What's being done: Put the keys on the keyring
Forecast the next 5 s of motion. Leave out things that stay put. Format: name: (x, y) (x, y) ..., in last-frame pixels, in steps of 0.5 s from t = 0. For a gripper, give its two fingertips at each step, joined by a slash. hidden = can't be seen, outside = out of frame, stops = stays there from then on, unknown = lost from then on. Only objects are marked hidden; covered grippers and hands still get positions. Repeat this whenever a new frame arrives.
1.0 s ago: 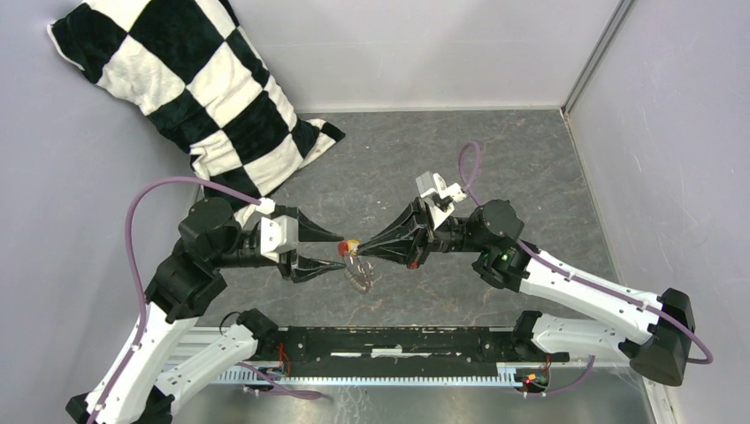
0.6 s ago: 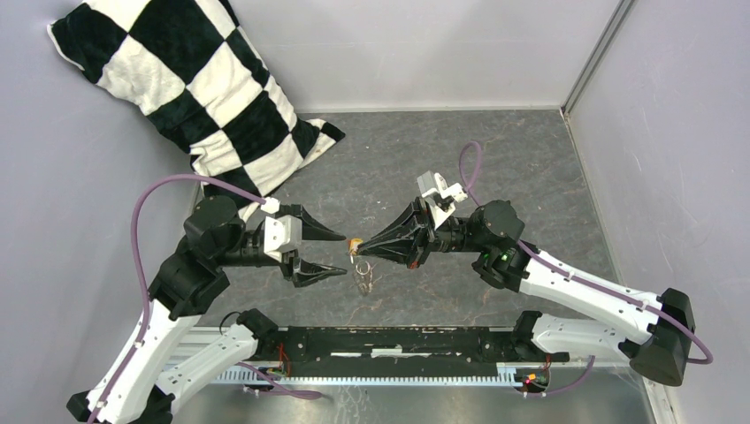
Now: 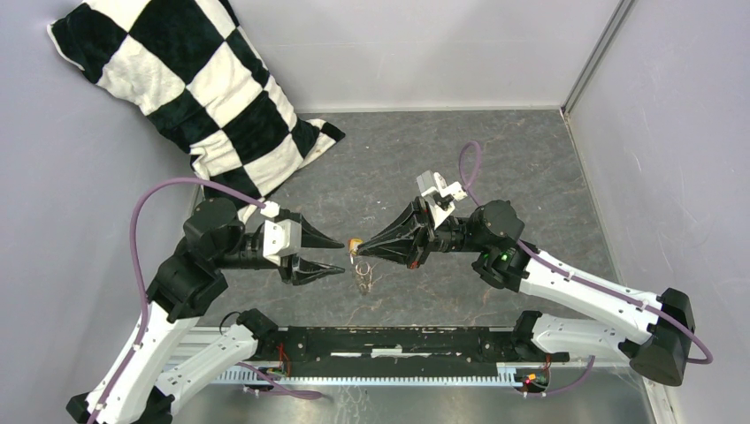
metal keyring with red grip: (361, 269) (359, 269) (359, 268) (360, 268) (356, 270) (356, 271) (355, 270) (354, 268) (352, 264) (355, 253) (357, 248)
yellow-headed key: (355, 245) (353, 246) (352, 246) (351, 246) (349, 247) (351, 246) (350, 246) (346, 244) (343, 246) (342, 257) hidden
robot's left gripper: (346, 246)/(346, 267) (347, 249)/(347, 267) (347, 245)/(347, 270) (348, 250)/(348, 261) (349, 253)/(349, 258) (349, 257)/(349, 257) (347, 254)/(347, 254) (343, 252)/(343, 252) (343, 254)/(343, 261) (339, 252)/(339, 259) (335, 206)/(350, 245)
robot's right gripper: (358, 247)/(358, 247) (358, 246)/(358, 246) (358, 245)/(358, 245) (357, 246)/(357, 246) (354, 249)/(354, 249) (355, 250)/(355, 250) (353, 245)/(353, 245) (350, 241)/(350, 241) (345, 241)/(345, 241) (352, 242)/(352, 242) (365, 232)/(365, 232)

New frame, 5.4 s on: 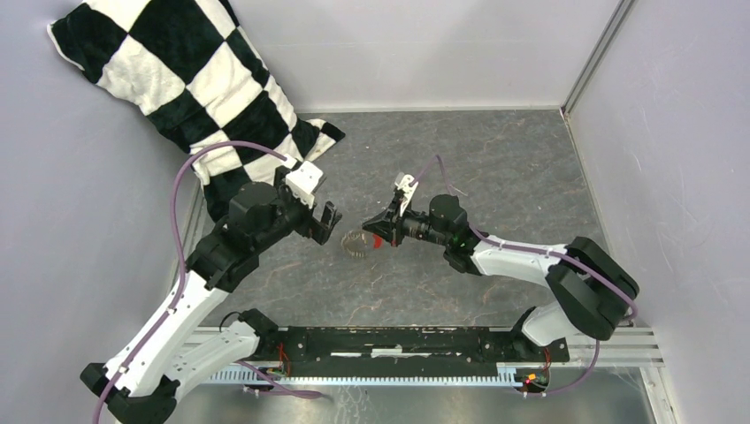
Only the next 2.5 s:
metal keyring with red grip: (360, 244) (395, 236) (403, 236) stops
robot's left gripper: (311, 191)/(340, 213) (280, 183)/(312, 194) (268, 184)/(298, 190) (271, 200)/(298, 203) (270, 208)/(298, 211) (269, 195)/(298, 197)
robot's right gripper: (364, 224)/(364, 224) (398, 247)/(401, 242) (441, 217)/(472, 206) (524, 218)/(557, 231) (519, 210)/(553, 219) (514, 207)/(549, 212)

